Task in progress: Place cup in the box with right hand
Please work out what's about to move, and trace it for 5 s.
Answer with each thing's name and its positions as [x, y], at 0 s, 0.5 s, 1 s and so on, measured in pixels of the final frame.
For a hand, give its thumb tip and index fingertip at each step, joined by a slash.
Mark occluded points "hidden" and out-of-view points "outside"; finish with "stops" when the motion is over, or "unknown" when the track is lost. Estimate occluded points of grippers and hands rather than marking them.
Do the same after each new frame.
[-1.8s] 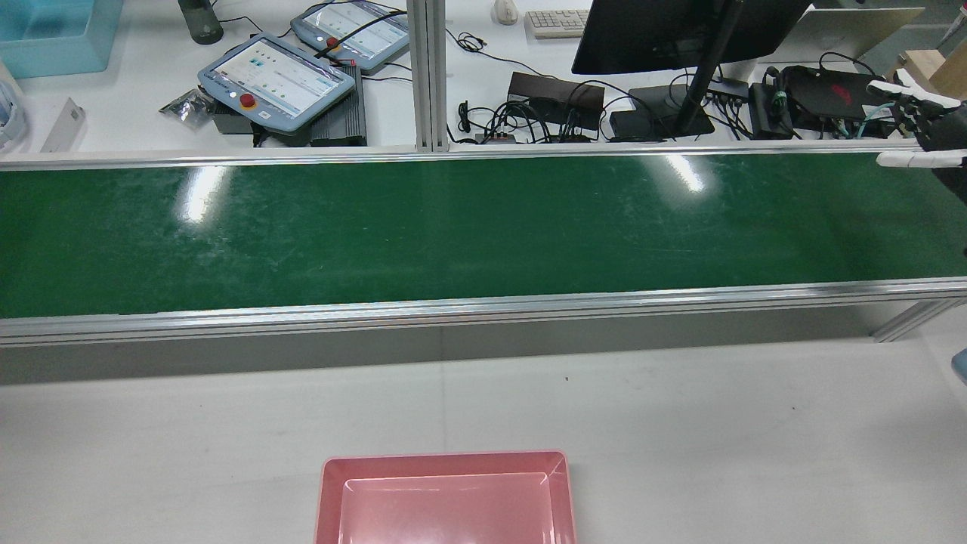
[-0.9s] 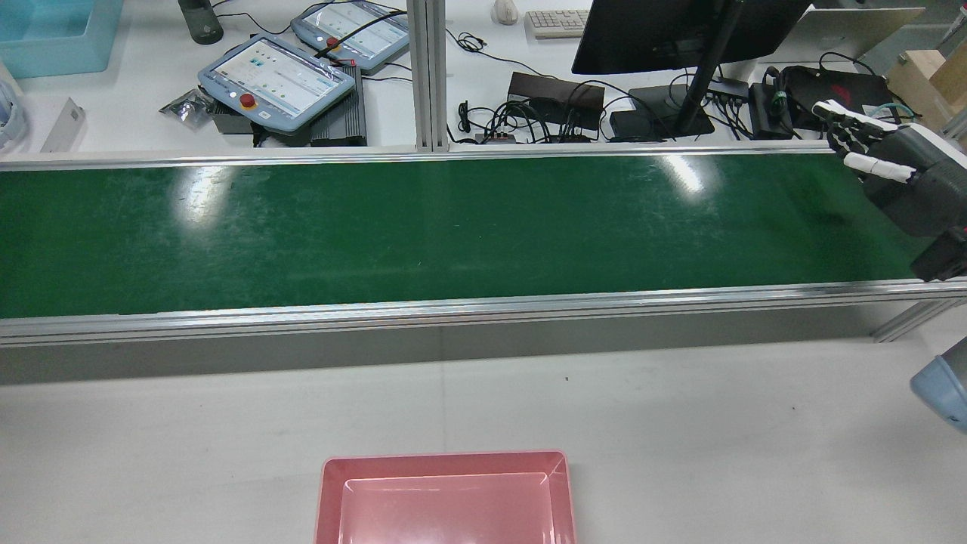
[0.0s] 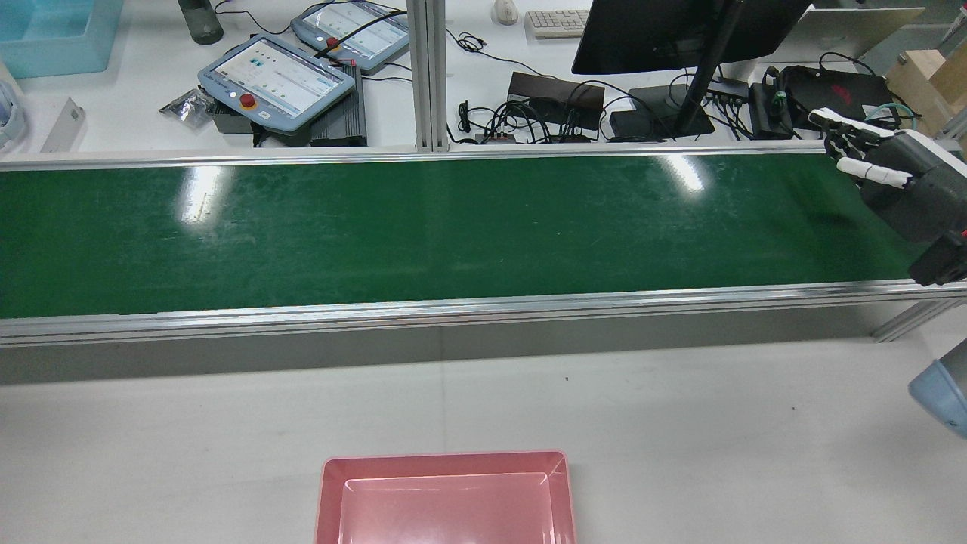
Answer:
light blue cup: hidden [3, 220] [28, 204] [71, 200] [120, 198] [169, 196] [221, 195] [274, 193] [326, 191] [373, 189] [423, 188]
right robot hand: [839, 163]/[811, 112] [837, 162]/[811, 112] [838, 163]/[813, 114] [832, 168]/[812, 115] [825, 175]/[812, 115] [818, 181]/[811, 115] [823, 179]/[812, 112] [828, 177]/[813, 110] [830, 174]/[815, 106] [828, 170]/[818, 100] [824, 170]/[814, 99]

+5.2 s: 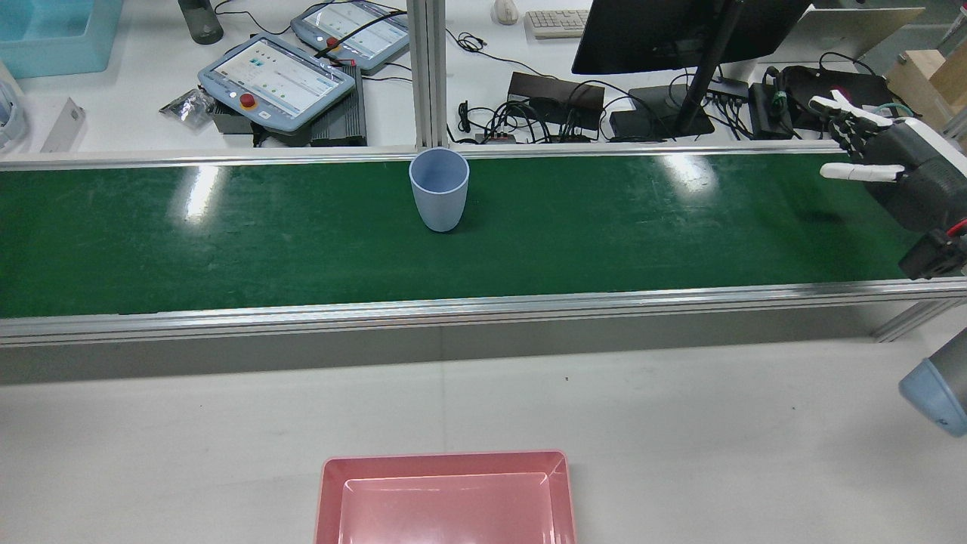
light blue cup: [440, 187] [494, 186] [543, 185] [590, 184] [635, 183] [679, 182] [718, 181] [744, 180] [771, 179] [766, 175] [713, 166]
right robot hand: [822, 171]/[811, 100] [801, 177]/[788, 106] [788, 185]/[774, 114] [780, 191]/[765, 120] [775, 194]/[761, 124] [771, 197]/[757, 128] [767, 199]/[754, 132] [765, 196]/[753, 136] [764, 193]/[753, 141] [740, 192]/[727, 143] [680, 192]/[662, 140]

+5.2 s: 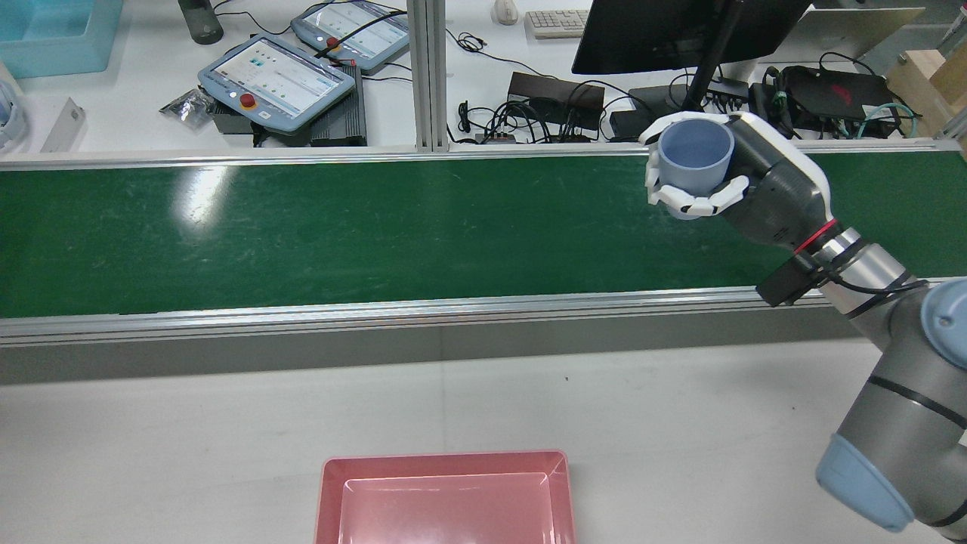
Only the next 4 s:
light blue cup: [695, 163] [581, 305] [493, 430] [475, 491] [456, 515] [430, 538] stops
right robot hand: [660, 192]/[641, 139] [555, 347]/[530, 283] [473, 481]/[437, 406] [470, 538]/[399, 455] [496, 542]/[392, 459] [498, 534]/[396, 434] [516, 482]/[428, 345] [658, 236]/[585, 135] [783, 154]/[730, 91]

